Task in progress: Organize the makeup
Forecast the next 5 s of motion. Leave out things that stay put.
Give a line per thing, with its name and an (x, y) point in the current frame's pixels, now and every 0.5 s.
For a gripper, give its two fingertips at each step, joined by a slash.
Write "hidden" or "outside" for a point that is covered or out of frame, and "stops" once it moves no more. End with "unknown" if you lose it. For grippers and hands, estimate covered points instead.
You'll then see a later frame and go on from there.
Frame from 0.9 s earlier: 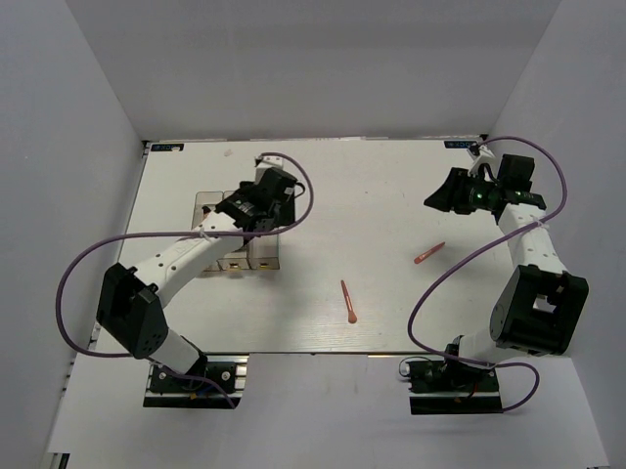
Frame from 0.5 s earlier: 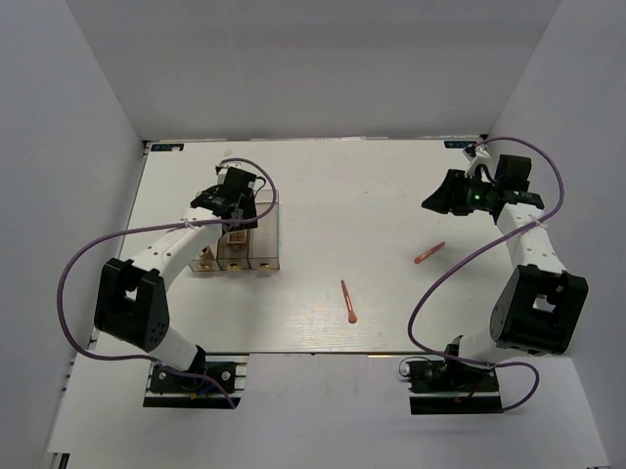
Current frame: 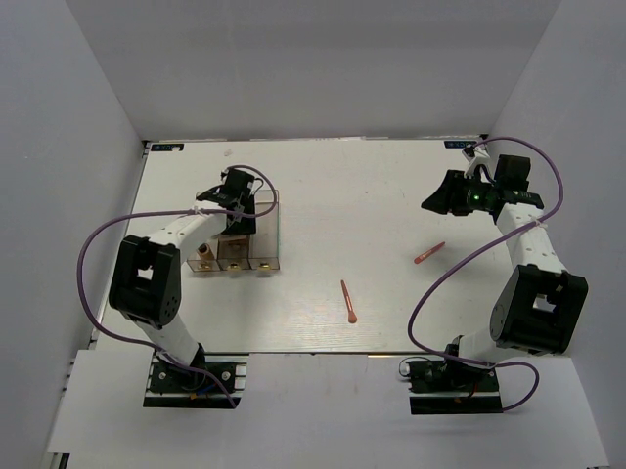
long pink makeup brush: (348, 302) (348, 302) (348, 302) (348, 302) (348, 302) (348, 302) (348, 302) (348, 302) (335, 286) (316, 264) (279, 221)
robot's left gripper: (218, 232)/(244, 231) (217, 228)/(247, 227) (226, 211)/(249, 209) (299, 218)/(319, 216) (328, 270)/(353, 266) (339, 292)/(362, 289) (341, 301)/(357, 298) (342, 303)/(352, 301) (342, 304)/(345, 304) (326, 283)/(329, 283) (276, 219)/(279, 219)
robot's right gripper: (422, 204)/(434, 205) (420, 206)/(431, 207) (416, 211)/(426, 209) (412, 222)/(421, 215) (412, 225)/(422, 220) stops

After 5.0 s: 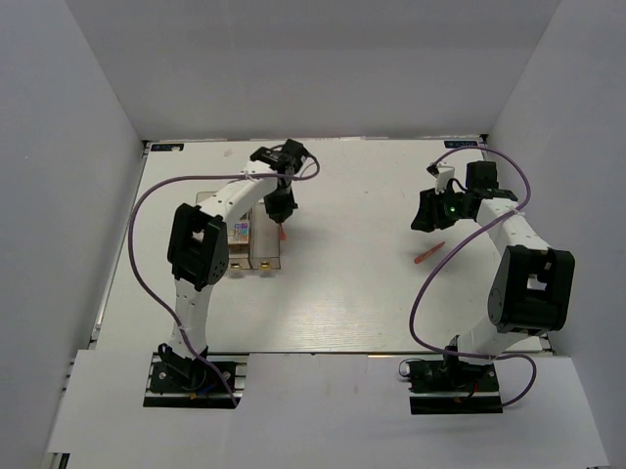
long pink makeup brush: (280, 221) (257, 225) (267, 224) stops
short pink makeup brush: (429, 252) (429, 252) (429, 252) (429, 252) (427, 251) (408, 243) (389, 235) (314, 216) (267, 208) (261, 214) (260, 225)
robot's left gripper: (278, 221)/(281, 221) (247, 217)/(262, 215) (257, 206)/(275, 202) (268, 214)/(293, 208) (266, 224)/(291, 216) (264, 223)/(289, 215) (263, 217)/(287, 209) (266, 191)/(289, 186) (260, 189)/(283, 184) (258, 192)/(281, 187) (256, 197)/(280, 191)
robot's right gripper: (412, 226)/(423, 222) (412, 226)/(423, 222) (414, 232)/(421, 217) (444, 251)/(439, 234) (443, 252)/(435, 236) (431, 255)/(426, 246) (415, 252)/(414, 250) (311, 215)/(311, 213) (264, 206)/(265, 205) (260, 209)/(265, 208) (263, 204)/(279, 197)

